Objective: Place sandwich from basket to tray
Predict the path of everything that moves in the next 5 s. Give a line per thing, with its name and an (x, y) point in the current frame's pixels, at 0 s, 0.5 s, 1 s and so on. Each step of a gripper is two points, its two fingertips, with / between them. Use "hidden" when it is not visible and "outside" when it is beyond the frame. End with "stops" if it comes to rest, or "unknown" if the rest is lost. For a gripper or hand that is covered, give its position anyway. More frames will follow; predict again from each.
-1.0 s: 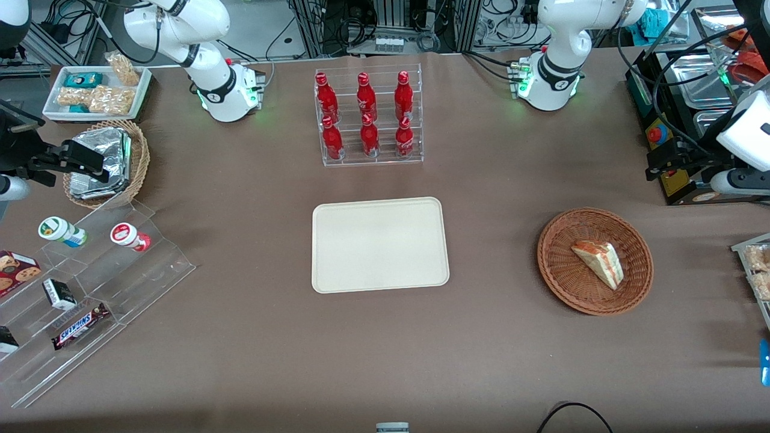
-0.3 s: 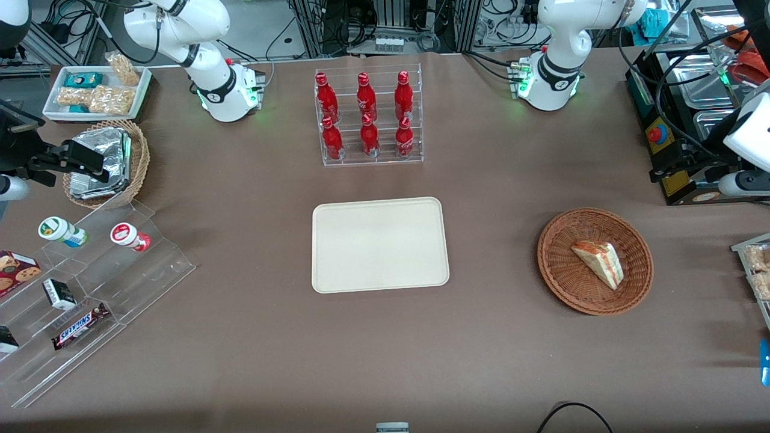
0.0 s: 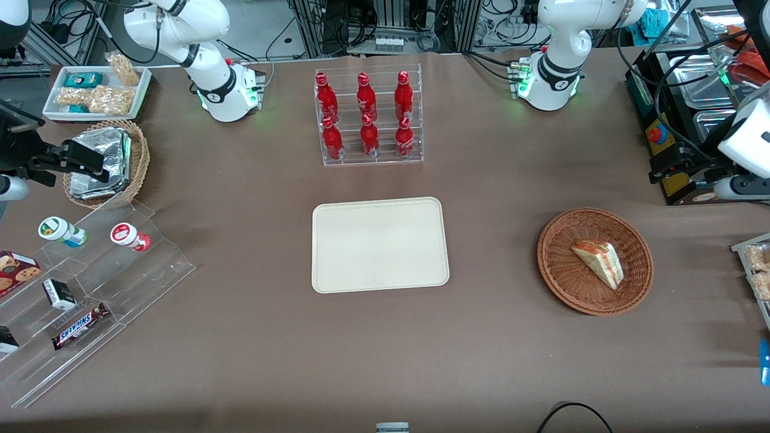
triangular sandwich: (600, 262) (600, 262) (600, 262) (600, 262) (601, 262) (598, 254) (528, 252) (436, 248) (388, 247) (376, 246) (375, 245)
gripper: (652, 180)/(703, 179) (619, 218)/(661, 217) (602, 244)/(638, 240) (597, 261)/(620, 239) (594, 262)/(606, 247) (604, 248)/(608, 244) (528, 242)/(534, 241) (431, 237)/(436, 236) (381, 235)/(385, 234) (374, 234)/(378, 233) (359, 232)/(380, 229)

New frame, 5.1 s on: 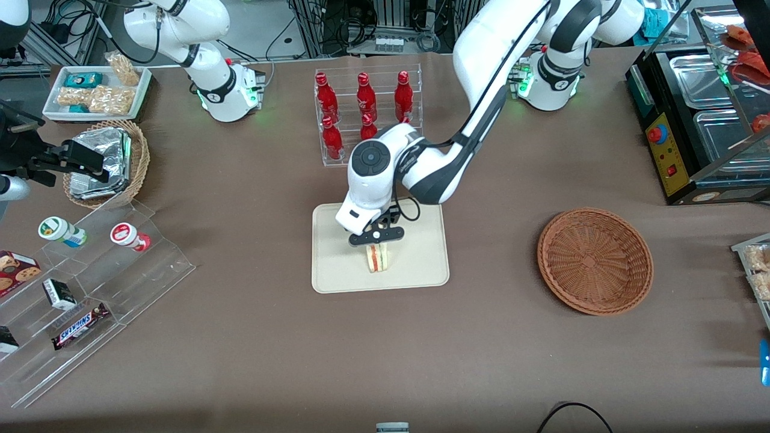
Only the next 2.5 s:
gripper: (359, 232)/(382, 228) (390, 222)/(425, 212) (461, 237)/(498, 226) (516, 219)/(557, 213) (581, 205)/(625, 207) (624, 193)/(671, 197)

